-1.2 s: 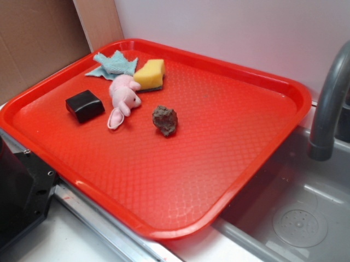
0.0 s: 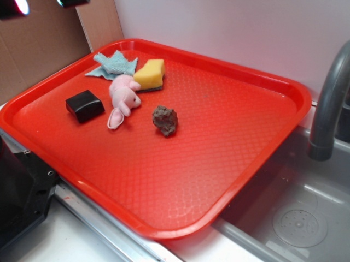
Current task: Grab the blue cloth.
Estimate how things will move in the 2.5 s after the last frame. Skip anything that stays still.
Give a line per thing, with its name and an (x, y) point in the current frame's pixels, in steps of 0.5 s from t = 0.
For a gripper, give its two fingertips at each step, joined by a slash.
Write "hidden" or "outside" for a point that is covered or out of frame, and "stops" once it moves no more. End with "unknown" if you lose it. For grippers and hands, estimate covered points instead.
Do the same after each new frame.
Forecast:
blue cloth: (114, 66) (114, 66) (114, 66) (114, 63) (114, 60) (115, 56)
robot's right gripper: (23, 13)/(72, 2) (62, 45)/(98, 28) (81, 66)/(112, 51) (96, 73)/(125, 59) (105, 71)/(120, 64) (105, 63)/(115, 61)

